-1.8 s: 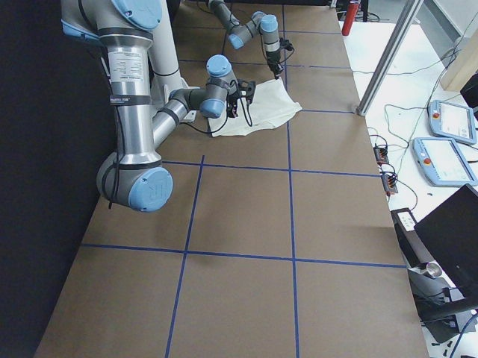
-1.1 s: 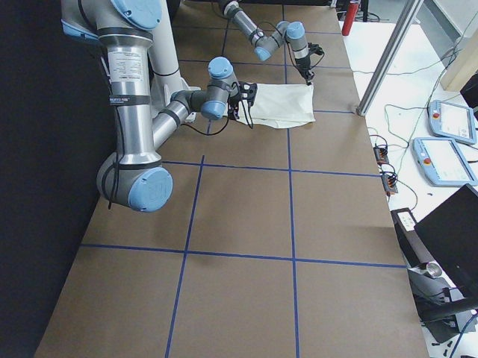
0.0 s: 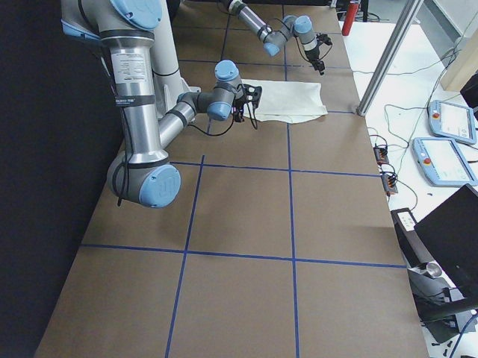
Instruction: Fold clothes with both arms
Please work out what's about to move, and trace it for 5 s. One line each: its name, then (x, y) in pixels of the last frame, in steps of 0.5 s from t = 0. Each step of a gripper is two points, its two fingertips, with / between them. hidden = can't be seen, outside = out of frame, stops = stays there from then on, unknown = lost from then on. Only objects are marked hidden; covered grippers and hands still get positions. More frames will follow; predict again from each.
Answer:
robot's left gripper: (317, 70)/(322, 74) (305, 54)/(311, 60) (283, 40)/(287, 44) (276, 36)/(280, 40) (274, 38)/(278, 43) (273, 40)/(276, 45) (272, 40)/(276, 45) (271, 41)/(274, 46) (269, 43)/(273, 48) (246, 64)/(252, 69) (228, 77)/(235, 82)
robot's right gripper: (247, 103)/(243, 120) (254, 100)/(251, 116) (247, 98)/(246, 111) (242, 100)/(243, 110) (243, 106)/(243, 116) (242, 109)/(243, 119) (243, 112)/(244, 122) (247, 121)/(248, 130) (256, 114)/(259, 124) (256, 98)/(258, 111) (257, 94)/(259, 108)

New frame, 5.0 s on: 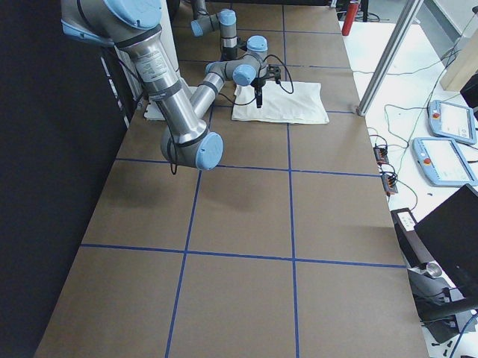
robot's left gripper: (228, 77)/(235, 83) (232, 79)/(238, 85) (235, 79)/(241, 83) (236, 80)/(241, 84) stops
robot's right gripper: (257, 94)/(259, 108) (257, 95)/(259, 108) (258, 95)/(259, 108) (258, 96)/(259, 109) (258, 96)/(259, 109) (257, 98)/(258, 111) (247, 98)/(243, 111) (244, 100)/(235, 111) (242, 103)/(232, 112) (240, 107)/(231, 116) (239, 109)/(233, 115)

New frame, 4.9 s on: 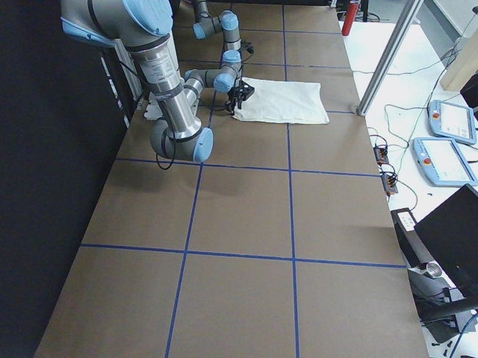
white cloth garment: (280, 101) (280, 101) (281, 101) (277, 102) (266, 104) (261, 104) (260, 104) (269, 105) (276, 106) (279, 107) (281, 107)
robot's left gripper: (238, 81)/(238, 81) (238, 81)/(238, 81) (238, 81)/(238, 81) (237, 81)/(238, 81) (222, 80)/(222, 80) (209, 75)/(209, 75) (231, 67)/(231, 67) (267, 71)/(267, 71) (284, 78)/(284, 78) (290, 77)/(290, 77) (290, 76)/(291, 77)
robot's right gripper: (239, 109)/(232, 115) (239, 109)/(233, 115) (239, 109)/(237, 111) (237, 108)/(237, 109) (220, 105)/(220, 106) (218, 104)/(218, 104) (246, 100)/(245, 101) (275, 100)/(275, 100) (291, 105)/(291, 106) (294, 107)/(294, 108) (296, 106)/(295, 109)

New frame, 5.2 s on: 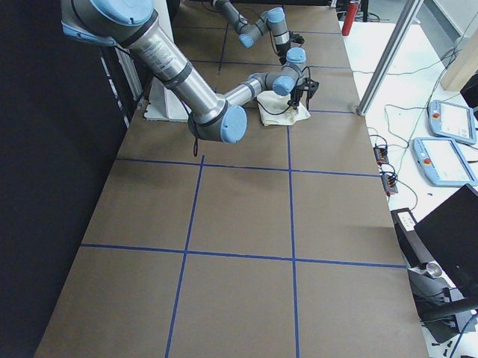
white cloth garment: (282, 107) (282, 107) (283, 107) (283, 107) (283, 107) (282, 106) (280, 105) (279, 104) (277, 103) (275, 102) (274, 101)
robot's left gripper: (290, 76)/(291, 77) (287, 70)/(293, 74) (278, 74)/(284, 76) (277, 78)/(283, 79) (276, 82)/(281, 82) (272, 84)/(276, 84) (262, 84)/(266, 84) (246, 86)/(249, 86) (240, 86)/(242, 86) (243, 67)/(244, 65) (272, 34)/(272, 37)
robot's right gripper: (299, 105)/(296, 110) (309, 98)/(302, 111) (315, 97)/(310, 111) (315, 96)/(310, 110) (316, 95)/(310, 109) (316, 94)/(310, 109) (316, 94)/(311, 109) (317, 95)/(311, 110) (317, 98)/(312, 112) (319, 111)/(315, 126) (319, 140)/(321, 156)

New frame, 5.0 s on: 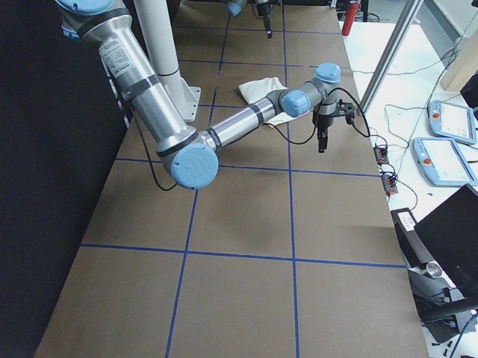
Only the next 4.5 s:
robot's left gripper: (275, 31)/(274, 34) outside/(282, 1) outside outside outside stops
robot's right gripper: (319, 143)/(321, 159) (305, 191)/(313, 212) (283, 218)/(290, 243) (280, 219)/(287, 245) (279, 220)/(285, 246) (271, 227)/(275, 253) stops

